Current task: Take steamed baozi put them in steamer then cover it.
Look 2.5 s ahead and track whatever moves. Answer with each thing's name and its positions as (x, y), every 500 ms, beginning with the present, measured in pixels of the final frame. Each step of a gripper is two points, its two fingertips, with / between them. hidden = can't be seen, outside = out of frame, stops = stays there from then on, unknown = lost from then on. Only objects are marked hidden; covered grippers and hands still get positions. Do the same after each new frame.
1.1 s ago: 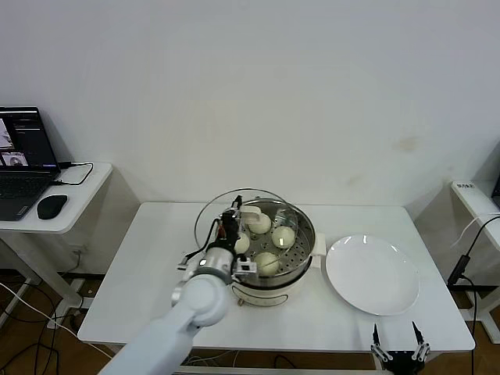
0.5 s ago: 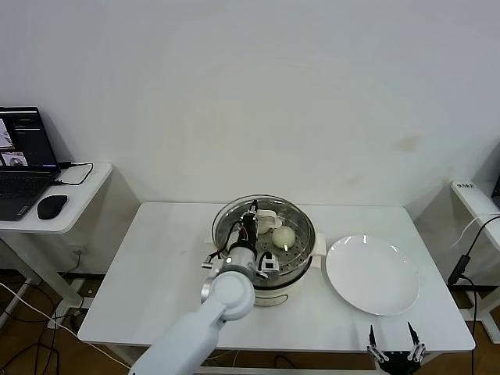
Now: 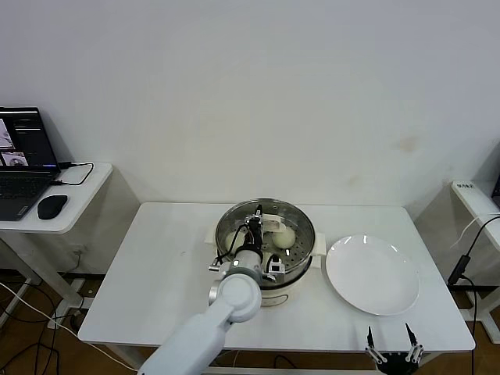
robot's left gripper: (263, 205)/(263, 207) (264, 206)/(264, 209) (257, 200)/(260, 217) (228, 214)/(245, 237) (150, 250)/(186, 260) (139, 297)/(174, 298)
robot's right gripper: (410, 327)/(375, 328) (410, 327)/(374, 328) (410, 329)/(374, 330) (409, 329)/(374, 331) (397, 321)/(362, 324) (390, 323)/(356, 327)

